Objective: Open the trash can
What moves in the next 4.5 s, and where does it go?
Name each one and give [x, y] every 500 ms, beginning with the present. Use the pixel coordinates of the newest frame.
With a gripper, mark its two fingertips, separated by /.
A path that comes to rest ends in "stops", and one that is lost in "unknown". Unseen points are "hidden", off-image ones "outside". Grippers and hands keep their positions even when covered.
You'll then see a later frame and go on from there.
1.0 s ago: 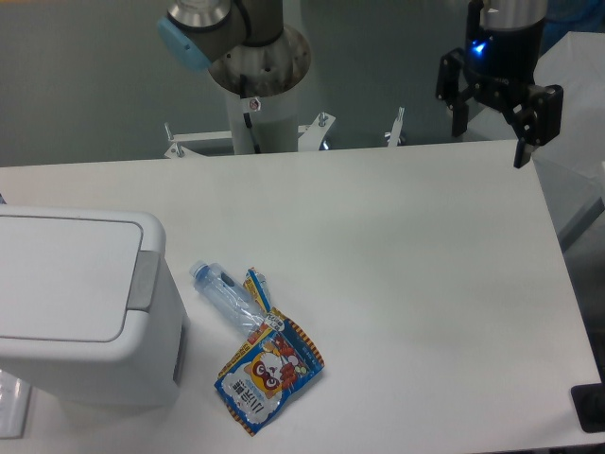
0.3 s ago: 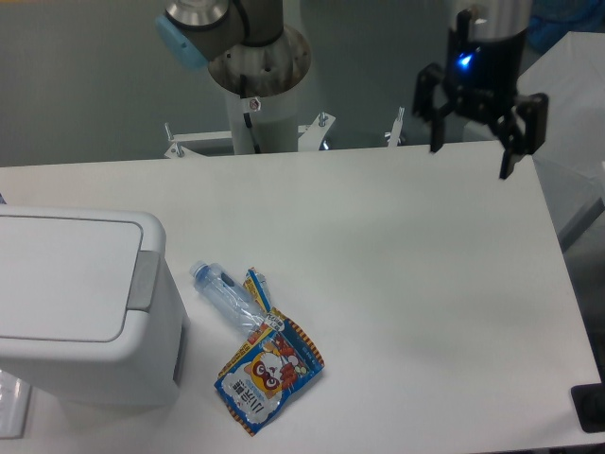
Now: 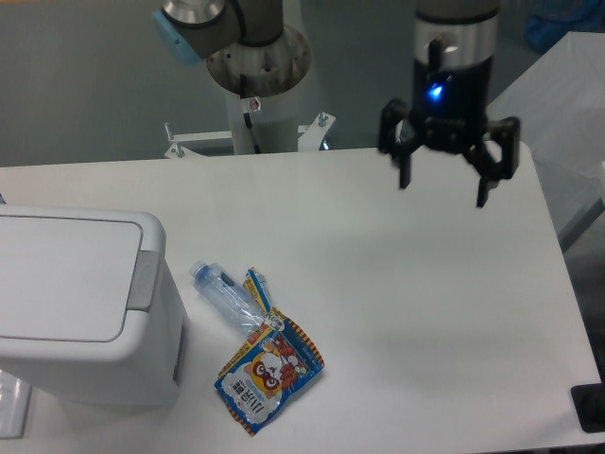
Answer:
gripper: [482, 203]/[409, 188] [421, 230]/[346, 223] [355, 249]/[280, 243] [284, 287]/[205, 286] [253, 296]/[175, 295] [232, 295]/[155, 293] [228, 296]/[153, 294] [228, 296]/[153, 294] [228, 297]/[153, 294] [229, 298]/[146, 294]

